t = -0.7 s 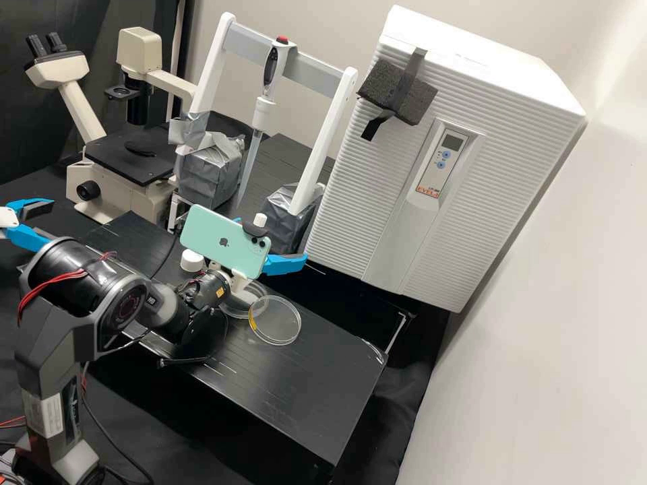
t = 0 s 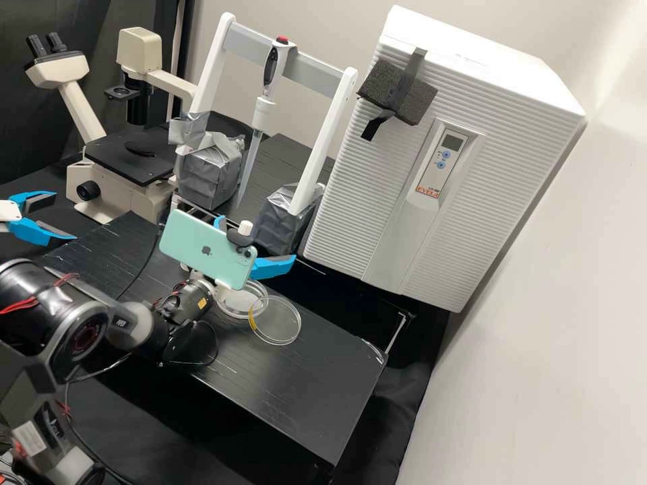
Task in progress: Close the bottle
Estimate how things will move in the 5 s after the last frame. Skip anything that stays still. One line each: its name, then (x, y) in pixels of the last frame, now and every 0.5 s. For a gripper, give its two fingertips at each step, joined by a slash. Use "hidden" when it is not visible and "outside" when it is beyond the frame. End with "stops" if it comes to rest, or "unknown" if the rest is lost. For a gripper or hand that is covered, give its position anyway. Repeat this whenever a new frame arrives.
robot's right gripper: (297, 262)/(217, 218) (257, 275)/(168, 236) (247, 269)/(154, 233) (243, 267)/(151, 233) (241, 267)/(147, 233) (206, 251)/(181, 242) (208, 253)/(184, 245) (208, 253)/(183, 244) (209, 247)/(184, 239) (241, 262)/(146, 234) (209, 247)/(184, 240)

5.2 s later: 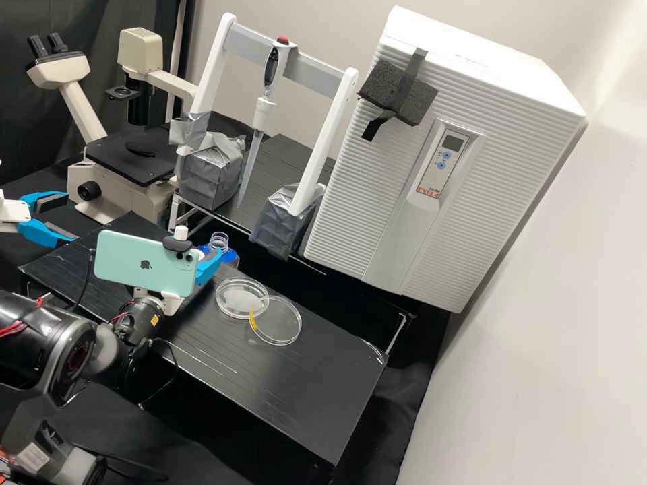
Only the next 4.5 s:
robot's left gripper: (72, 241)/(57, 196) (72, 241)/(57, 196) (72, 241)/(57, 196) (73, 240)/(57, 195) (71, 241)/(55, 197) (64, 220)/(40, 174) stops
robot's right gripper: (209, 247)/(184, 240) (209, 247)/(184, 241) (209, 247)/(184, 240) (222, 239)/(198, 231) (225, 221)/(200, 213) (229, 210)/(205, 203) (231, 214)/(208, 208) stops

